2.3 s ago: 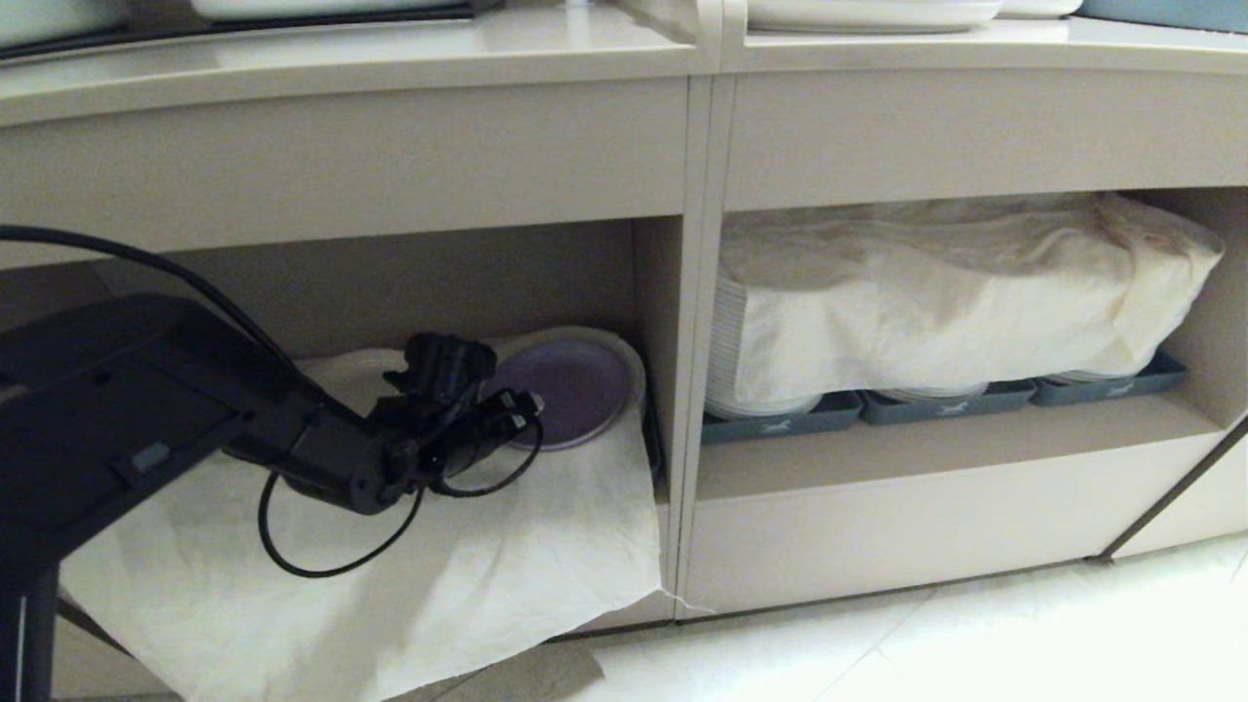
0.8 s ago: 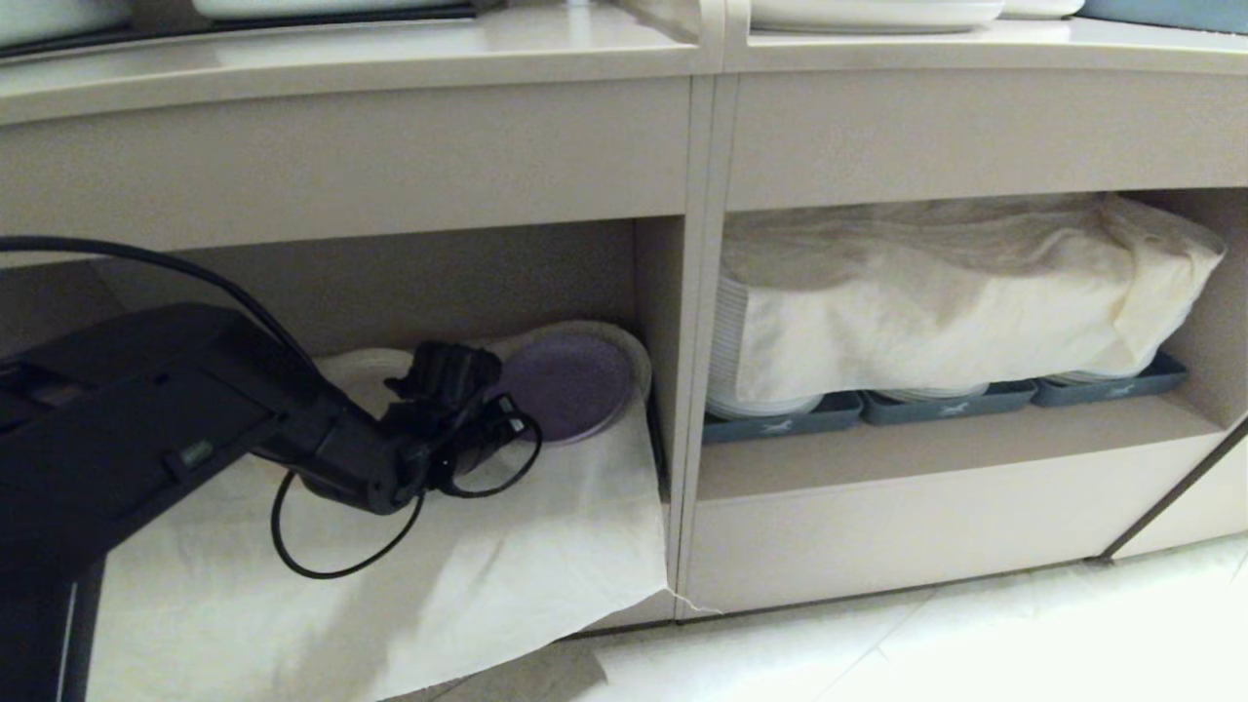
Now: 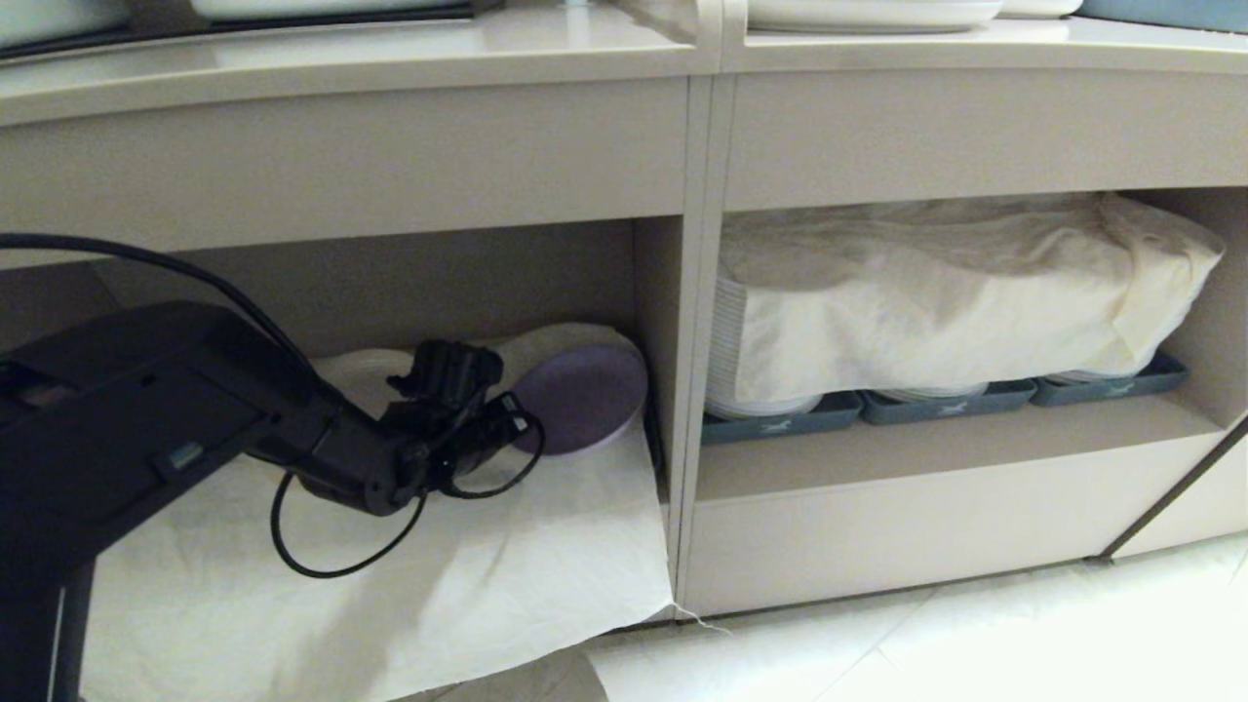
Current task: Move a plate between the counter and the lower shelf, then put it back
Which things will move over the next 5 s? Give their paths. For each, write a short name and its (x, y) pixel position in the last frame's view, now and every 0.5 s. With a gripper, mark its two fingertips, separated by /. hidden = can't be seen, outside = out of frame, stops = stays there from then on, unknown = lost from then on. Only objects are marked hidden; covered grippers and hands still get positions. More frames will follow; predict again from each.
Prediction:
purple plate: (571, 400) (569, 408) (564, 418) (555, 424) (547, 433) (536, 446) (526, 455) (513, 472) (493, 498) (463, 538) (427, 582)
robot's left gripper: (505, 428)/(508, 426) (496, 435)/(499, 433) (487, 434)/(490, 431) (478, 440)/(482, 438) (469, 450)/(473, 448) (456, 461)/(460, 459) (442, 471)/(446, 468) (424, 488)/(428, 485) (400, 510)/(404, 507) (359, 547)/(363, 544) (309, 596)/(314, 593)

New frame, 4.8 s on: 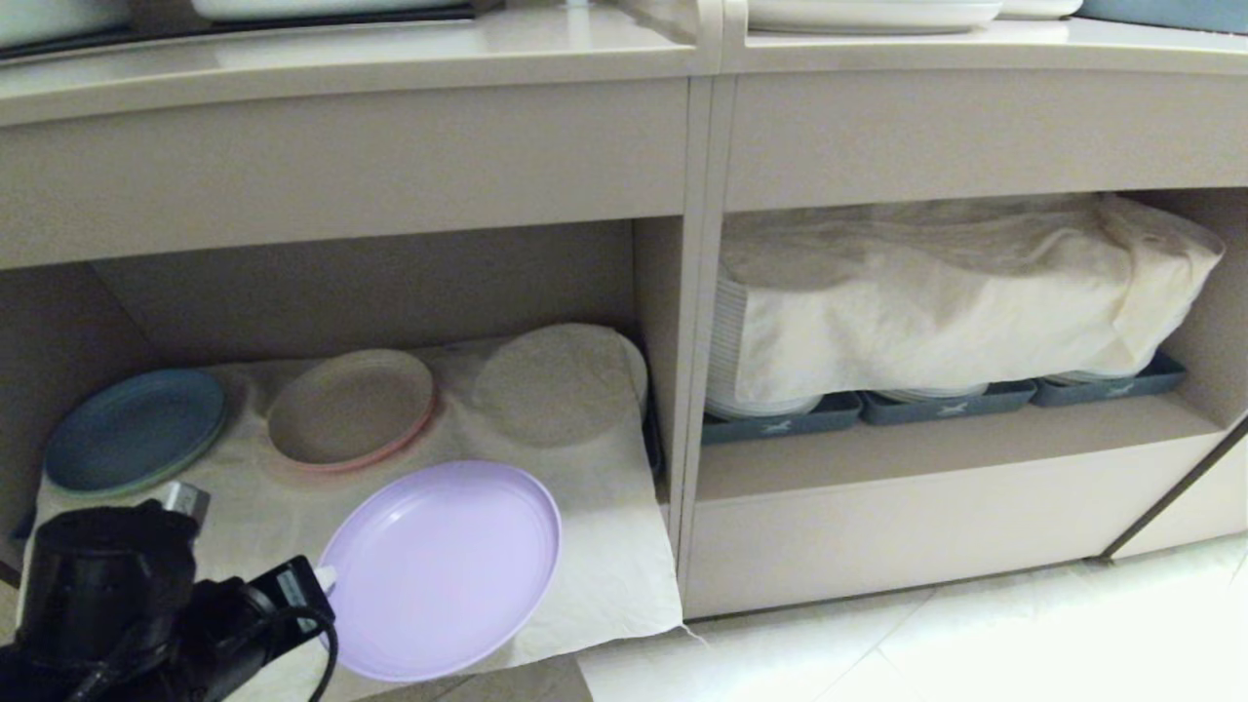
purple plate: (439, 571) (410, 597) (384, 616) (367, 657) (360, 690) (360, 700) (366, 700) stops
robot's left gripper: (325, 579)/(330, 576) (293, 600)/(298, 597) (257, 629)/(263, 626) (221, 669)/(227, 667) outside outside outside outside outside outside outside

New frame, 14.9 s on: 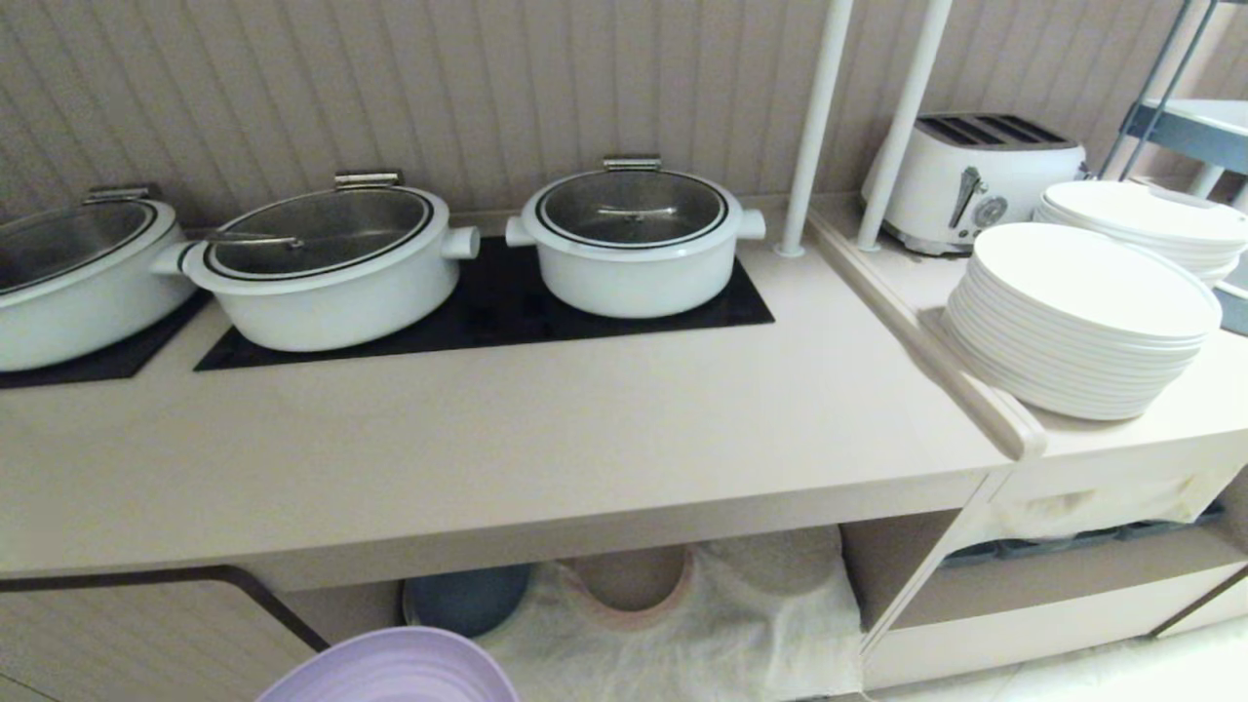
purple plate: (367, 700) (370, 700) (386, 690) (422, 588) (510, 454) (545, 435) (558, 433) (566, 426) stops
robot's left gripper: outside outside (233, 695)/(238, 694) (295, 565)/(301, 564) (406, 429)/(411, 427) (454, 416)/(458, 415) (476, 417)/(480, 415) (486, 412)/(490, 410) (475, 419)/(504, 409) (454, 412)/(512, 389) (441, 396)/(485, 379)

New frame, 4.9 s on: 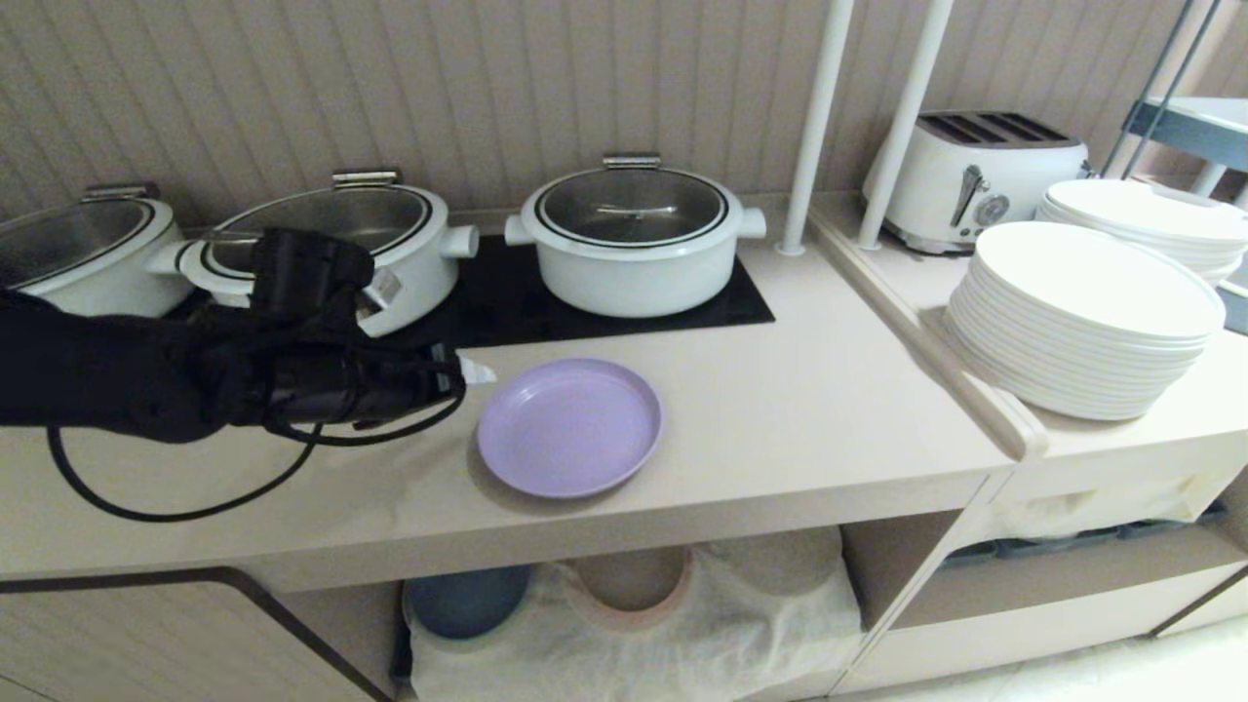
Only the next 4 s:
robot's left gripper: (442, 398)/(492, 378) (431, 393)/(433, 392) (337, 444)/(340, 443) (224, 523)/(228, 523) (125, 672)/(129, 673) outside outside stops

